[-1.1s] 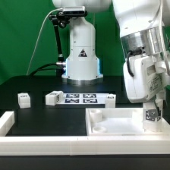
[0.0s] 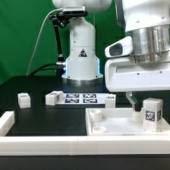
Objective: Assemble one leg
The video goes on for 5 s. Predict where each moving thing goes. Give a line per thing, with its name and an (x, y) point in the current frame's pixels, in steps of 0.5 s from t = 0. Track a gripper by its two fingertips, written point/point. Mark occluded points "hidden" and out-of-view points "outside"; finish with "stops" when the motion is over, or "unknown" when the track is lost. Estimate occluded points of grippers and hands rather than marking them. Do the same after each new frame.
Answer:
gripper: (141, 111)/outside (140, 112)/(168, 111) (144, 112)/(159, 112) (143, 112)/(154, 113) (146, 111)/(147, 114) (154, 111)/(147, 114) (156, 109)/(149, 116) (148, 108)/(162, 115) (140, 110)/(166, 113) (146, 110)/(159, 112) (148, 110)/(156, 113)

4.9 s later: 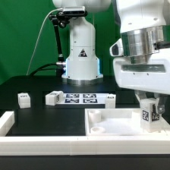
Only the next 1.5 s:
white table leg with markers: (151, 116) (149, 116) (142, 115) (138, 115)
white square tabletop: (126, 126) (122, 124) (115, 122) (112, 123)
gripper: (148, 110)/(157, 112) (153, 110)/(153, 114) (147, 111)/(142, 113) (146, 110)/(138, 114)

